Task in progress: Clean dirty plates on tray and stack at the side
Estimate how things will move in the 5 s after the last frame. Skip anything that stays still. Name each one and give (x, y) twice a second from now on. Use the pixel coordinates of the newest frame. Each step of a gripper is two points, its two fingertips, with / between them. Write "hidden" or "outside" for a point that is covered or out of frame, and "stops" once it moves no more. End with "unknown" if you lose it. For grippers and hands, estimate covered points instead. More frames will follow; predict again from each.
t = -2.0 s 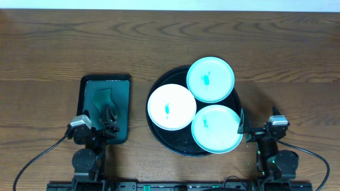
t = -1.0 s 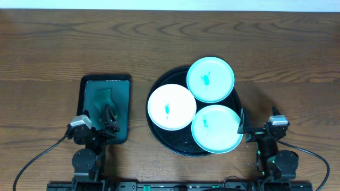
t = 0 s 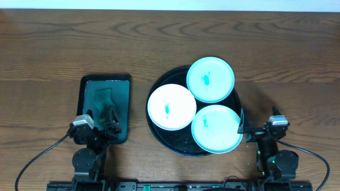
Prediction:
robot's left gripper: (91, 111)/(110, 107) (93, 104)/(113, 96) (94, 94)/(115, 87) (98, 97)/(119, 89) stops
robot's right gripper: (243, 109)/(271, 107) (243, 109)/(271, 107) (243, 109)/(271, 107) (243, 108)/(272, 107) (237, 112)/(264, 107) (231, 87)/(256, 82) (194, 91)/(215, 84) (186, 93)/(208, 90) (184, 109)/(200, 108) (187, 102)/(199, 102) (190, 106)/(196, 106)

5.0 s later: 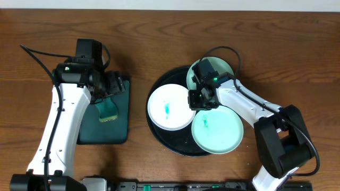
green and yellow sponge: (105, 105) (105, 105) (105, 105) (105, 105) (105, 105) (106, 104) (102, 93) (91, 77) stops
robot's left gripper: (98, 94)/(120, 87) (98, 94)/(120, 87) (98, 92)/(112, 88) (102, 98)/(114, 94) (100, 107)/(109, 103) (106, 107)/(108, 106) (99, 90)/(101, 90) (88, 83)/(90, 82) stops

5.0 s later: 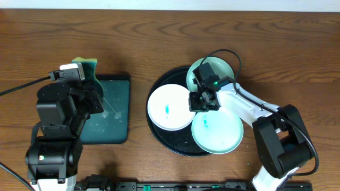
green and yellow sponge: (89, 77) (89, 77) (89, 83) (110, 89) (130, 95) (150, 101) (165, 102) (179, 104) (168, 108) (158, 106) (173, 103)
mint green plate: (210, 80) (210, 80) (210, 80) (210, 80) (210, 80) (210, 80) (211, 80) (211, 80) (211, 80) (210, 83) (213, 86)
mint green plate: (217, 129) (217, 129) (217, 129) (217, 129) (217, 129) (217, 129) (217, 130) (217, 130) (217, 130) (211, 134) (209, 136)
robot's left gripper: (88, 83)/(90, 83) (88, 83)/(90, 83) (93, 91)/(95, 90) (108, 106)/(110, 106) (112, 109)/(114, 109) (151, 101)/(152, 101) (168, 109)/(169, 108) (183, 107)/(184, 107) (163, 111)/(164, 110) (152, 108)/(153, 108) (175, 105)/(176, 105)

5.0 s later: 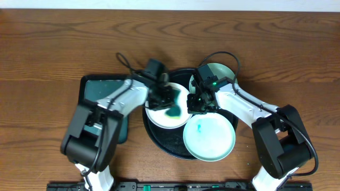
green and yellow sponge: (173, 103) (177, 103) (163, 100) (157, 102) (164, 105) (133, 95) (116, 100) (112, 108) stops
mint green plate: (213, 86) (212, 84) (211, 84) (208, 83) (206, 81) stops
mint green plate: (209, 136) (212, 135) (212, 135) (212, 133) (215, 130) stops
robot's left gripper: (175, 105)/(176, 105) (179, 107)/(180, 106) (153, 101)/(154, 101) (146, 103)/(147, 103) (164, 111)/(165, 111) (135, 88)/(136, 88) (107, 102)/(108, 102) (103, 107)/(117, 103) (89, 101)/(110, 93) (82, 102)/(105, 92) (86, 102)/(109, 92)
robot's right gripper: (192, 111)/(192, 111) (193, 111)/(193, 111) (193, 111)/(193, 111) (192, 111)/(192, 111) (192, 111)/(192, 111) (192, 111)/(192, 111) (192, 111)/(192, 111) (192, 111)/(192, 111) (191, 109)/(191, 109) (189, 106)/(189, 106) (197, 118)/(197, 118)

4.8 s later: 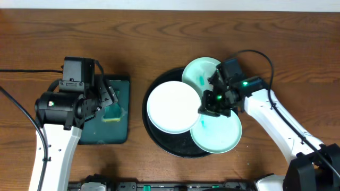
white plate: (174, 107) (166, 102) (175, 100) (189, 90) (192, 88) (190, 88) (185, 92) (184, 92) (227, 73) (279, 68) (281, 84)
robot's right gripper: (199, 112)/(199, 112) (191, 106)/(191, 106) (200, 95)/(200, 95) (209, 82)/(209, 82) (203, 77)/(203, 77) (195, 80)/(195, 80) (189, 86)/(189, 86) (195, 89)/(195, 89) (254, 68)/(254, 68) (312, 87)/(312, 87) (302, 96)/(304, 100)

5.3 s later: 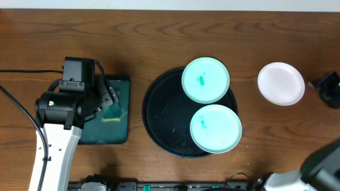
mint green plate: (206, 80) (206, 80) (206, 80) (205, 80) (201, 79) (189, 82) (178, 92) (177, 94) stops
robot's left gripper: (86, 103)/(110, 93) (86, 103)/(110, 93) (86, 103)/(110, 93) (87, 103)/(111, 93) (87, 103)/(111, 93) (87, 103)/(111, 93) (91, 101)/(112, 93) (105, 103)/(118, 99) (107, 108)/(118, 106) (104, 106)/(118, 102) (104, 101)/(116, 97)
robot's right gripper: (311, 80)/(320, 93) (258, 68)/(282, 76) (230, 85)/(248, 91) (218, 75)/(228, 77) (221, 73)/(221, 73) (213, 75)/(213, 75) (198, 90)/(198, 90) stops

